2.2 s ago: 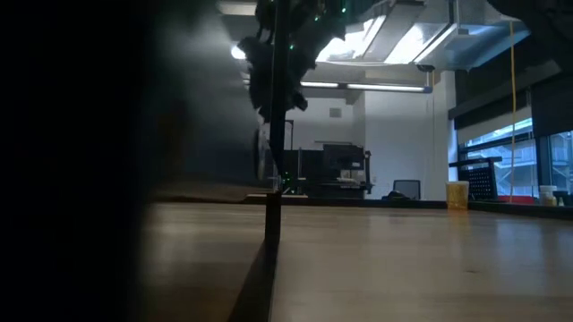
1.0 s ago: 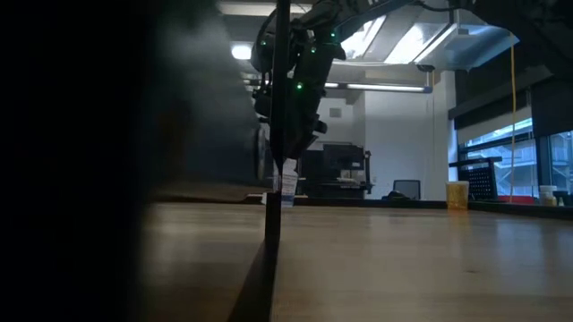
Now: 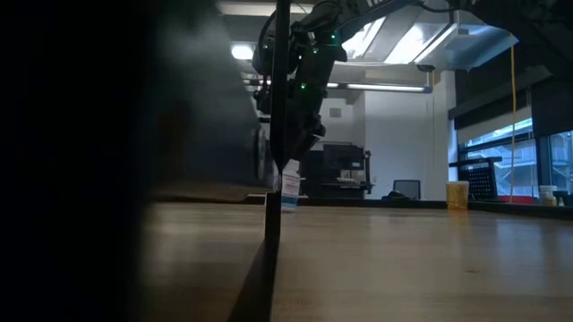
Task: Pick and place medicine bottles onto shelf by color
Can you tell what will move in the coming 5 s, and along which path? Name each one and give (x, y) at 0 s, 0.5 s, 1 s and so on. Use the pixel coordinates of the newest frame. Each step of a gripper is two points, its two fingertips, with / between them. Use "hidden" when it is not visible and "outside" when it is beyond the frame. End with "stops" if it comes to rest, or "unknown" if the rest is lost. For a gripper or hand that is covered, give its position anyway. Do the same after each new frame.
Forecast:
right gripper: (281, 175)/(288, 174) (277, 160)/(283, 156) (294, 92)/(301, 96) (315, 72)/(323, 77) (336, 65)/(344, 71) (356, 58)/(366, 64) (355, 57)/(366, 64) stops
left gripper: outside outside outside outside outside (261, 107)/(251, 106) (266, 118)/(256, 117) (269, 123)/(260, 121) (272, 123)/(263, 122) (277, 130)/(268, 128) (286, 147)/(277, 146)

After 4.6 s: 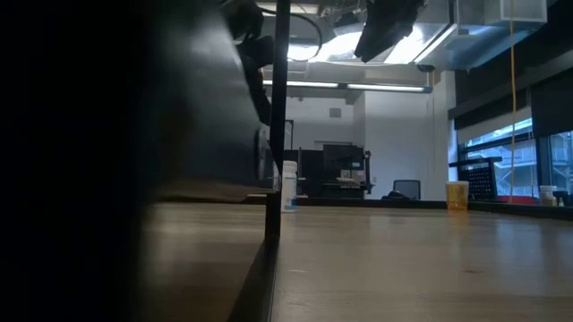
left gripper: (278, 131)/(269, 130) (288, 150)/(279, 150) (287, 160)/(279, 161) (286, 168)/(279, 168) (286, 170)/(279, 170) (286, 173)/(280, 173) (279, 152)/(273, 152) (267, 115)/(260, 117) (258, 86)/(250, 89) outside outside

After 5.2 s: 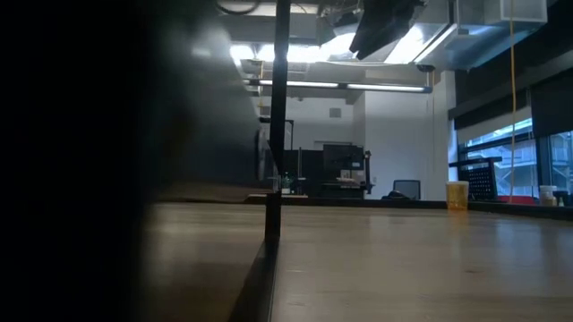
right gripper: (349, 52)/(359, 60) (349, 52)/(359, 60) (349, 52)/(359, 60) (349, 52)/(359, 60) (349, 52)/(359, 60) (349, 52)/(359, 60) (349, 52)/(359, 60) (348, 50)/(358, 58) (341, 39)/(352, 46) (334, 29)/(346, 34) outside

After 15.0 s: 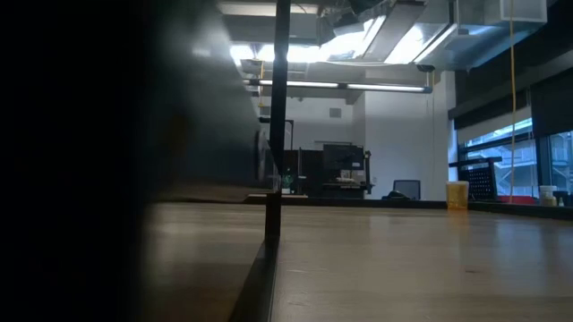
right gripper: outside outside outside (382, 70)/(396, 77) (408, 114)/(429, 115) (422, 148)/(441, 143) (435, 158)/(454, 152) (437, 169)/(458, 164) (438, 171)/(459, 166) (441, 174)/(461, 169) (444, 180)/(463, 175)

